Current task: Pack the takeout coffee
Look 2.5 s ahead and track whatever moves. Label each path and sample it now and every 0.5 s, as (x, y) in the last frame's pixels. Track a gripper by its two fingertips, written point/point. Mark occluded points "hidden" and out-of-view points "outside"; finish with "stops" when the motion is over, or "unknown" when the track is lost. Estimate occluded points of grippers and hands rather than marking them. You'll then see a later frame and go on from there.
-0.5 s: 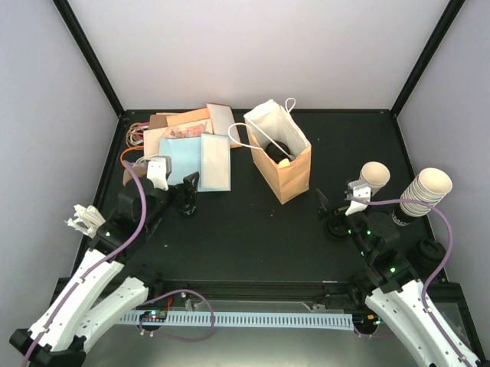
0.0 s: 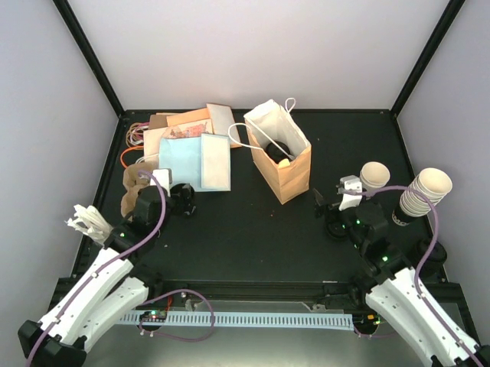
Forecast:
left gripper: (189, 185)/(186, 208) (170, 166)/(173, 191) (176, 173)/(177, 196) (179, 175)/(179, 197) (182, 175)/(181, 197) (184, 175)/(182, 196)
right gripper: (314, 189)/(317, 215) (326, 165)/(324, 190) (324, 167)/(323, 191) (327, 166)/(325, 190) (331, 164)/(329, 188) (335, 163)/(332, 187)

